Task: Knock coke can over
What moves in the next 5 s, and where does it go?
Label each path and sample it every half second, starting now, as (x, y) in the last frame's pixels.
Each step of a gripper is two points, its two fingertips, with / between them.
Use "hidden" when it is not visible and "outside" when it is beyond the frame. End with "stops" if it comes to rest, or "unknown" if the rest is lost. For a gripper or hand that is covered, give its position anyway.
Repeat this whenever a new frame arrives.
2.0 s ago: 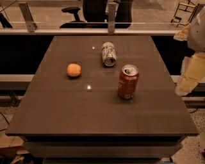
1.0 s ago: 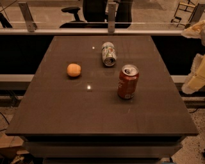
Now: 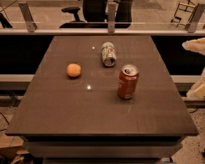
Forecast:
robot gripper: (188, 95)/(183, 45) (180, 99)/(179, 50) (173, 103)/(175, 54) (166, 104)/(171, 58) (160, 103)/(166, 59) (154, 102)/(160, 60) (147, 102)/(150, 60) (144, 102)/(145, 60) (141, 101)/(141, 60) (139, 100)/(138, 59) (135, 100)/(134, 59)

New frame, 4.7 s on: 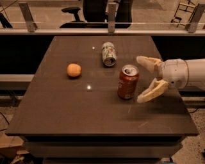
red coke can: (128, 82) (128, 82) (128, 82) (128, 82) (128, 81) (129, 79) (133, 77) (137, 75) (140, 73) (144, 69) (147, 64)
robot gripper: (138, 100)/(137, 59) (134, 100)/(132, 59) (131, 100)/(127, 59) (125, 98)/(122, 61) (120, 91)/(119, 65) (119, 85)/(119, 68) (123, 83)/(122, 67) (127, 82)/(126, 66) (130, 80)/(130, 64) (133, 77)/(133, 62) (138, 74)/(137, 58)

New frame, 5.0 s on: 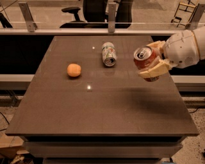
red coke can: (147, 64) (152, 60) (154, 62) (154, 67) (155, 72) (151, 78) (148, 83) (145, 87) (143, 89) (141, 91) (140, 91)
robot gripper: (138, 74)/(137, 58) (144, 72)/(141, 55) (146, 74)/(143, 57) (146, 79)/(143, 62) (146, 84)/(143, 67) (142, 90)/(140, 72) (140, 95)/(137, 77) (138, 99)/(135, 80) (137, 102)/(134, 82) (137, 105)/(134, 84) (136, 105)/(134, 85)

